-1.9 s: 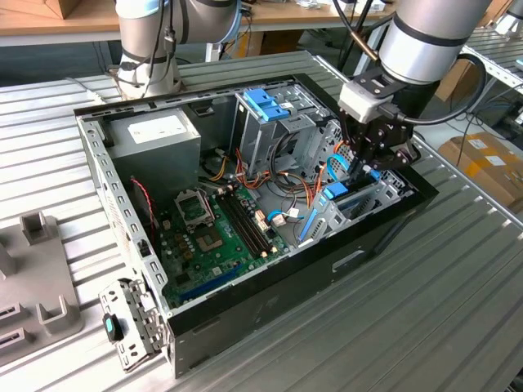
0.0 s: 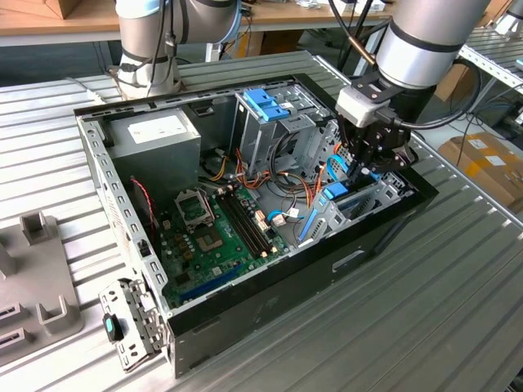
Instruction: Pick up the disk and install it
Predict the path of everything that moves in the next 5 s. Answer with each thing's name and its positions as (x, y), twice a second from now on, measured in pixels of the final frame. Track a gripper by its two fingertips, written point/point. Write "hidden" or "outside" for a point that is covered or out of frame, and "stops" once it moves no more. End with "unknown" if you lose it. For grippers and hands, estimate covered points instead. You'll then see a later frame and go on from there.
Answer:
gripper: (355, 173)/(357, 176) (351, 170)/(361, 179) (354, 167)/(363, 175) (354, 165)/(364, 173) (352, 166)/(361, 175) (351, 167)/(360, 175) (353, 166)/(362, 175) (356, 165)/(365, 173) (362, 163)/(371, 171) stops

